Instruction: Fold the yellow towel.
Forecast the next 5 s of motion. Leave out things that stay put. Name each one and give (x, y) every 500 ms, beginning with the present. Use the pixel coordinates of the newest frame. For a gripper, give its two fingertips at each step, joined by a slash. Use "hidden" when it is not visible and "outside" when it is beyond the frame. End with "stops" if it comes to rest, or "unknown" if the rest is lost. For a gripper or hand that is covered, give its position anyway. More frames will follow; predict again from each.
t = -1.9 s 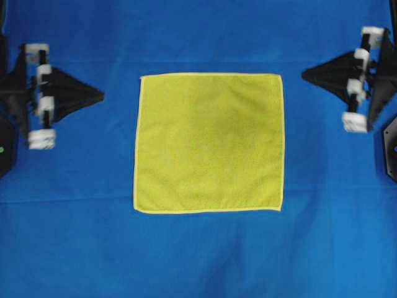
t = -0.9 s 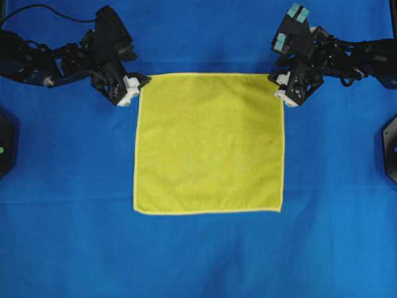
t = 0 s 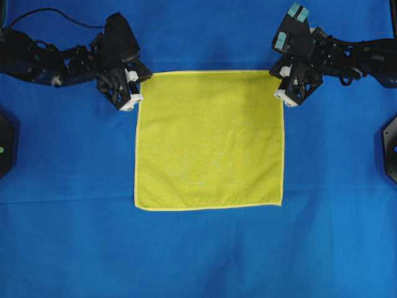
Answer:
yellow towel: (210, 140) (209, 147) (209, 155) (209, 161) (209, 165) (210, 168) (210, 169) (210, 169) (210, 169) (208, 169) (208, 152)
robot's left gripper: (149, 69)/(151, 73) (149, 57)/(151, 61) (155, 95)/(155, 99) (152, 167)/(152, 172) (149, 196)/(148, 202) (150, 192)/(146, 209) (156, 148)/(154, 180) (155, 124)/(157, 153) (149, 124)/(152, 151) (148, 141)/(148, 146) (152, 134)/(152, 140)
robot's right gripper: (270, 74)/(275, 65) (272, 65)/(277, 55) (270, 95)/(275, 84) (277, 161)/(279, 149) (279, 187)/(280, 175) (274, 194)/(276, 172) (267, 168)/(272, 134) (270, 144)/(279, 115) (270, 146)/(280, 118) (273, 146)/(276, 136) (276, 131)/(279, 120)

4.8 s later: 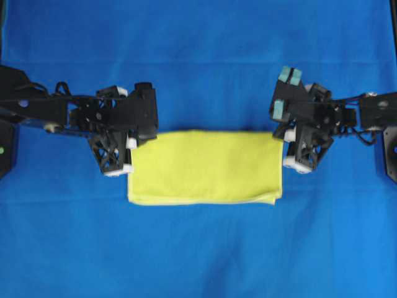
yellow towel: (206, 167) (213, 126) (222, 122) (229, 114) (240, 113) (278, 115) (255, 120) (232, 123) (224, 123) (221, 125) (221, 125)
robot's left gripper: (151, 138)/(151, 143) (150, 127)/(151, 133) (165, 150)/(164, 156) (222, 186)/(221, 192) (238, 191)/(236, 197) (289, 193)/(289, 200) (242, 187)/(242, 193) (221, 187)/(221, 193) (221, 170)/(220, 208) (193, 148)/(192, 189) (140, 81)/(143, 123)
robot's right gripper: (272, 140)/(275, 130) (282, 119)/(286, 107) (275, 70)/(281, 59) (238, 25)/(244, 14) (236, 24)/(243, 14) (274, 30)/(281, 19) (227, 38)/(232, 28) (213, 41)/(218, 31) (204, 55)/(216, 21) (220, 53)/(232, 18) (282, 69)/(295, 34)

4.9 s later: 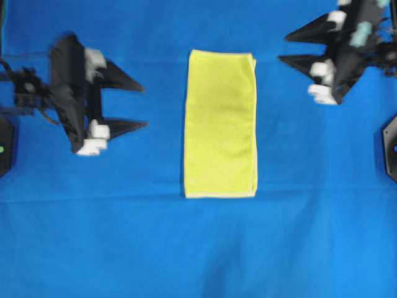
yellow towel: (221, 125) (221, 125) (221, 125) (221, 125) (221, 125) (221, 125) (221, 125) (222, 122) (222, 126) (220, 144) (220, 153)
robot's left gripper: (149, 87)/(151, 129) (119, 78)/(122, 119) (127, 75)/(131, 117) (179, 33)/(192, 67) (191, 28)/(206, 57) (195, 45)/(201, 57) (198, 50)/(200, 55) (205, 35)/(207, 40) (202, 53)/(204, 59) (195, 133)/(195, 140) (189, 182)/(188, 189)
robot's right gripper: (274, 65)/(287, 29) (297, 87)/(307, 53) (292, 83)/(303, 51) (257, 58)/(273, 30) (245, 66)/(259, 41) (243, 71)/(255, 50) (249, 72)/(255, 61) (255, 54)/(262, 43) (253, 66)/(259, 55) (251, 134)/(255, 121) (255, 174)/(258, 161)

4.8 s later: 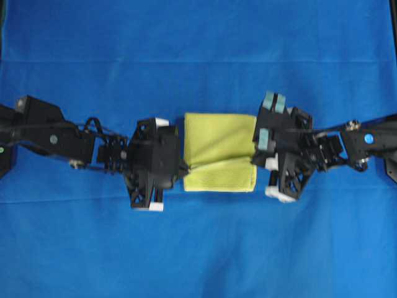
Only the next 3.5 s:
robot's left gripper: (190, 174)/(190, 181) (189, 182)/(188, 188) (194, 170)/(189, 202) (181, 162)/(175, 194) (124, 136)/(117, 172) (70, 115)/(65, 150) (63, 110)/(59, 143) (62, 109)/(59, 143)
robot's right gripper: (254, 166)/(257, 153) (254, 176)/(256, 163) (247, 191)/(254, 156) (249, 187)/(256, 149) (294, 149)/(298, 104) (334, 126)/(338, 85) (337, 124)/(342, 86) (337, 124)/(342, 86)

